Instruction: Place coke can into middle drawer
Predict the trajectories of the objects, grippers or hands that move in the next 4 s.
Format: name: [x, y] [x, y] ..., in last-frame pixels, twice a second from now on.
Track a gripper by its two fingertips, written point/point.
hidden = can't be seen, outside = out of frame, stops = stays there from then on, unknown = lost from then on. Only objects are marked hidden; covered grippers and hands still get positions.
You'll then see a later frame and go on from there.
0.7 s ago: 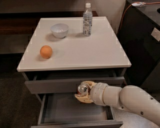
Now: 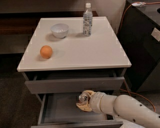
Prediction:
red coke can: [84, 101] [85, 103] [85, 104] [84, 104] [84, 104] [83, 105] [83, 105] stops
robot gripper: [76, 104]/[83, 93] [77, 106]/[83, 95] [78, 107]/[83, 96] [78, 107]/[83, 97] [77, 107]/[82, 98] [76, 107]/[81, 98] [76, 108]/[83, 96] [75, 111]/[85, 94] [74, 114]/[88, 92]

